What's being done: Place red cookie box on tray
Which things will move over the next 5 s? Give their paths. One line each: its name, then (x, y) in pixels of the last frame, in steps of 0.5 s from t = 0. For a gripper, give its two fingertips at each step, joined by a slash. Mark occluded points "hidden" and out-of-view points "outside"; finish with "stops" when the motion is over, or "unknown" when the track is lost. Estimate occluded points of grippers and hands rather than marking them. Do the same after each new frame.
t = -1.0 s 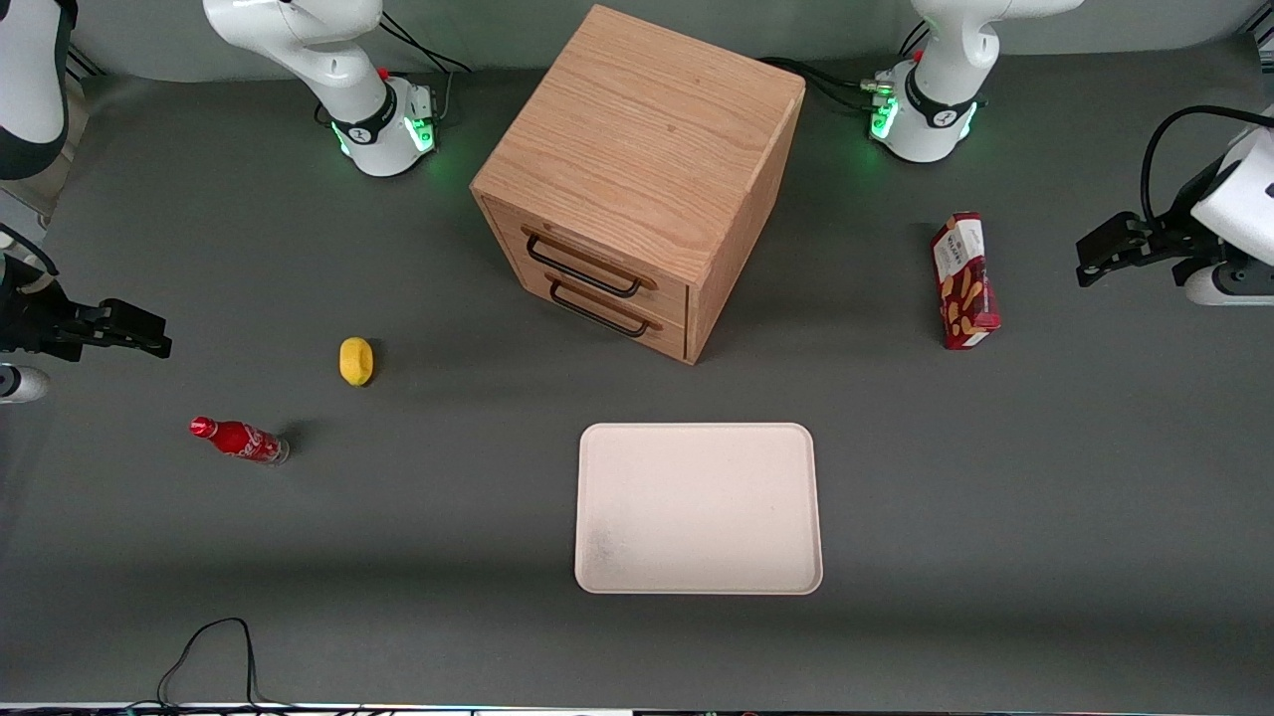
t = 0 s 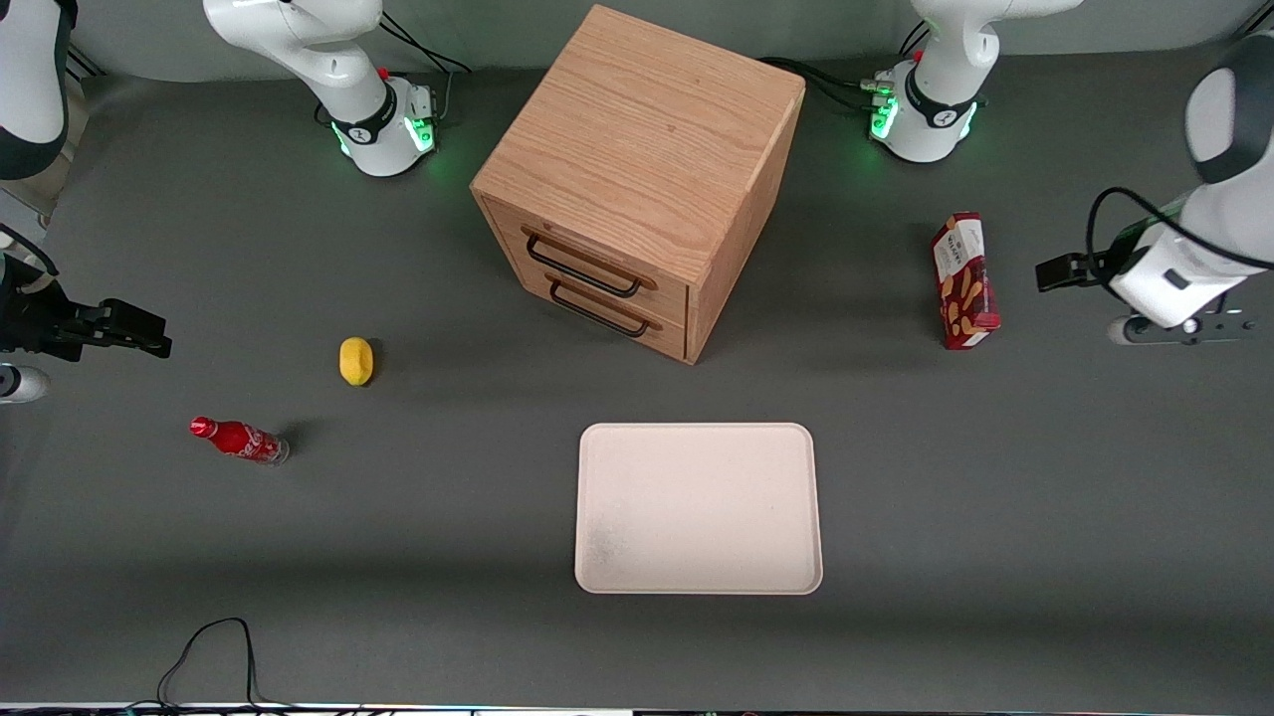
red cookie box: (965, 280) (965, 280) (965, 280) (967, 280) (973, 275) (989, 276) (1029, 287) (970, 356) (887, 417) (796, 471) (779, 494)
right gripper: (1041, 288)/(1037, 268) (1009, 287)/(1006, 266) (978, 286)/(974, 264) (955, 283)/(951, 262) (962, 278)/(958, 261) (981, 279)/(977, 264) (1028, 293)/(1024, 275) (967, 369)/(965, 352) (875, 432)/(873, 416) (772, 483)/(772, 468) (752, 501)/(752, 487)

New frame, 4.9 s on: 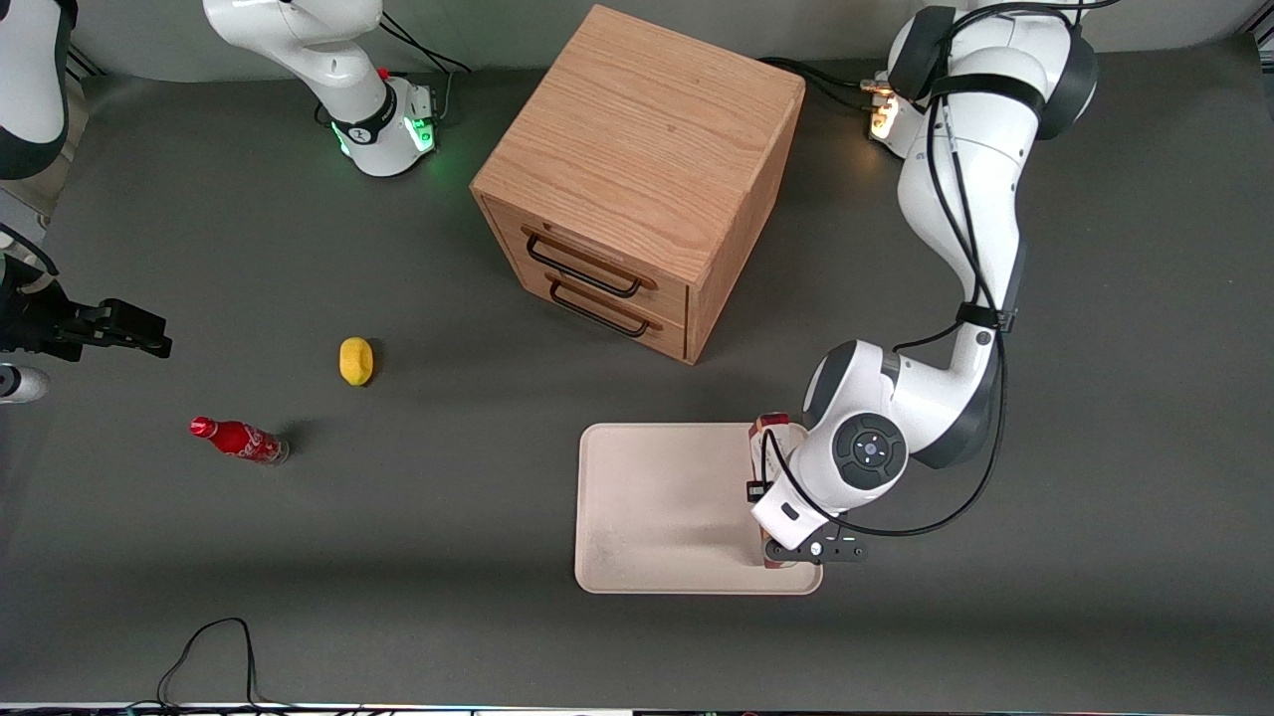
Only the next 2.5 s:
right gripper: (751, 499)/(751, 485) (763, 509)/(763, 493) (790, 512)/(790, 490) (911, 426)/(913, 401) (1033, 340)/(1036, 312) (1103, 290)/(1107, 261)

